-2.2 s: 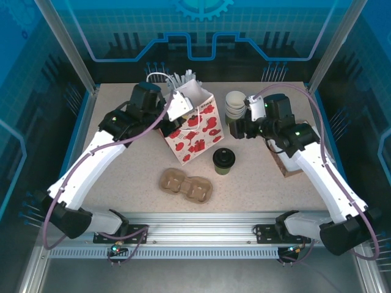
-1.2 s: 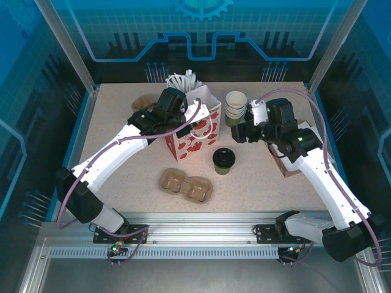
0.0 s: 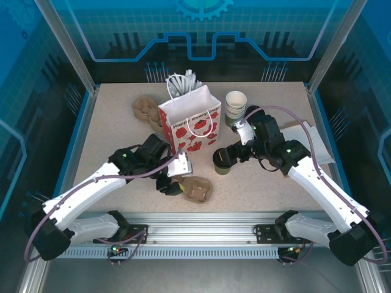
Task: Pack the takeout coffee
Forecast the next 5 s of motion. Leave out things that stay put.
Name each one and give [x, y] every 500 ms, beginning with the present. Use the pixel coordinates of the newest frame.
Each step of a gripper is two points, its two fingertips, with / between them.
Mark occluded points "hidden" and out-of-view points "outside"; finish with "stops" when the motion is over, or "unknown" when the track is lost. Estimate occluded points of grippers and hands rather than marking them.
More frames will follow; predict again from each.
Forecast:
brown pulp cup carrier: [186, 186] [186, 186] [186, 186] [186, 185] [186, 185] [182, 186] [182, 160] [188, 119] [187, 93] [187, 84] [190, 87]
robot's left gripper: [182, 172]/[183, 189] [187, 179]/[184, 191] [188, 182]/[185, 191] [188, 182]/[185, 191] [188, 183]/[186, 190] [185, 184]/[183, 190] [182, 171]/[182, 178] [184, 119]/[188, 126] [184, 85]/[189, 89] [184, 82]/[189, 86] [187, 85]/[192, 89]
robot's right gripper: [222, 152]/[236, 143] [227, 159]/[241, 151] [227, 159]/[242, 152] [227, 159]/[242, 152] [227, 159]/[242, 152] [228, 158]/[242, 151] [228, 147]/[243, 140] [236, 118]/[253, 115] [213, 92]/[225, 91] [208, 94]/[214, 94] [210, 94]/[213, 94]

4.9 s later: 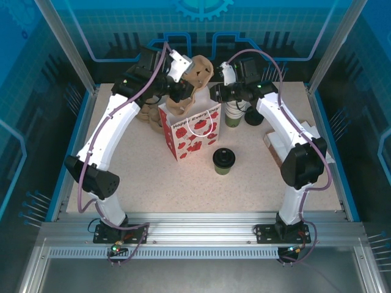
brown pulp cup carrier: [189, 86] [190, 89] [189, 93] [189, 96] [188, 100] [188, 104] [188, 106] [189, 108] [189, 110] [190, 112] [190, 113]
robot's left gripper: [187, 84]/[192, 88] [188, 87]/[192, 90] [188, 90]/[191, 94] [188, 95]/[191, 98] [187, 97]/[191, 100] [187, 103]/[190, 106] [187, 107]/[190, 110] [188, 109]/[190, 112] [188, 111]/[191, 115] [189, 115]/[192, 119] [189, 115]/[191, 119]

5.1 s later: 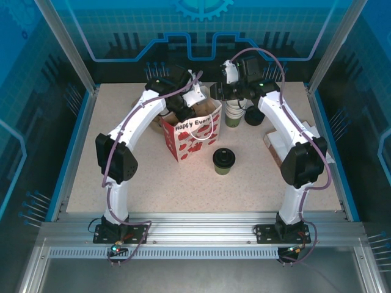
robot's left gripper: [189, 115]/[192, 119] [189, 115]/[192, 119] [189, 115]/[192, 119] [188, 115]/[192, 119] [188, 115]/[192, 119] [189, 115]/[192, 118] [189, 114]/[192, 118] [190, 118]/[193, 122] [189, 123]/[193, 127] [190, 128]/[194, 133] [190, 134]/[195, 139]
robot's right gripper: [210, 92]/[217, 92] [215, 92]/[223, 91] [214, 111]/[226, 109] [208, 129]/[211, 128] [213, 129]/[213, 129] [216, 131]/[216, 130] [217, 132]/[217, 132] [212, 125]/[213, 125] [210, 124]/[214, 123] [211, 121]/[220, 118] [213, 122]/[222, 119]

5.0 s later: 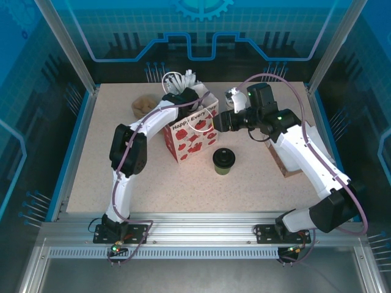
green coffee cup with black lid: [224, 161] [224, 161] [224, 161] [224, 161] [224, 161] [224, 161] [224, 161] [223, 162] [222, 162] [216, 166] [209, 171]
robot's left gripper: [190, 134]/[195, 139] [191, 136]/[197, 143] [189, 133]/[198, 143] [189, 117]/[199, 127] [190, 98]/[201, 108] [183, 82]/[198, 91] [172, 123]/[184, 129] [179, 142]/[190, 149] [184, 144]/[195, 150] [188, 146]/[198, 153] [195, 160]/[206, 170]
robot's right gripper: [213, 122]/[222, 119] [213, 122]/[222, 120] [215, 123]/[224, 120] [216, 122]/[225, 119] [217, 122]/[227, 119] [229, 131]/[241, 126] [228, 151]/[240, 149] [228, 150]/[237, 151] [226, 153]/[233, 155] [221, 156]/[227, 158] [213, 161]/[220, 161]

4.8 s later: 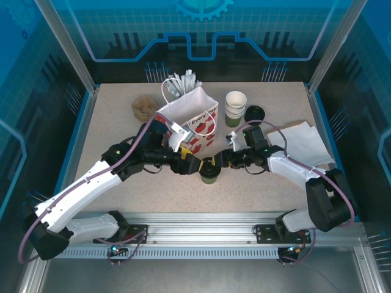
green coffee cup with black lid: [210, 170] [209, 171] [209, 171] [209, 171] [209, 171] [209, 171] [211, 171] [206, 155] [191, 118] [182, 106] [178, 110]
robot's left gripper: [192, 155]/[202, 163] [204, 160]/[216, 173] [204, 159]/[215, 175] [204, 160]/[215, 176] [205, 161]/[214, 176] [205, 162]/[213, 175] [204, 163]/[212, 175] [208, 148]/[215, 162] [180, 105]/[192, 117] [160, 95]/[174, 104] [167, 101]/[179, 110]
robot's right gripper: [212, 162]/[219, 163] [230, 145]/[238, 147] [238, 146]/[249, 148] [239, 148]/[252, 150] [240, 149]/[253, 151] [240, 149]/[253, 151] [241, 150]/[254, 152] [247, 140]/[262, 141] [234, 136]/[248, 134] [207, 132]/[215, 130] [208, 131]/[210, 131]

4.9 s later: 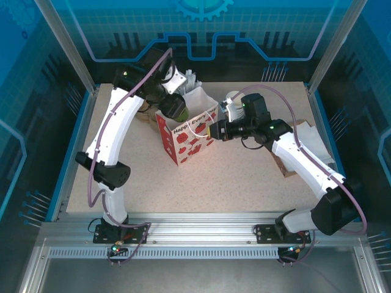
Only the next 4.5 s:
green coffee cup with black lid: [178, 109] [178, 114] [178, 117] [178, 119] hidden hidden hidden hidden hidden hidden
robot's left gripper: [166, 101]/[178, 110] [170, 106]/[181, 115] [171, 109]/[181, 119] [170, 114]/[180, 123] [171, 116]/[180, 125] [170, 119]/[180, 128] [171, 121]/[180, 130] [172, 123]/[181, 132] stops

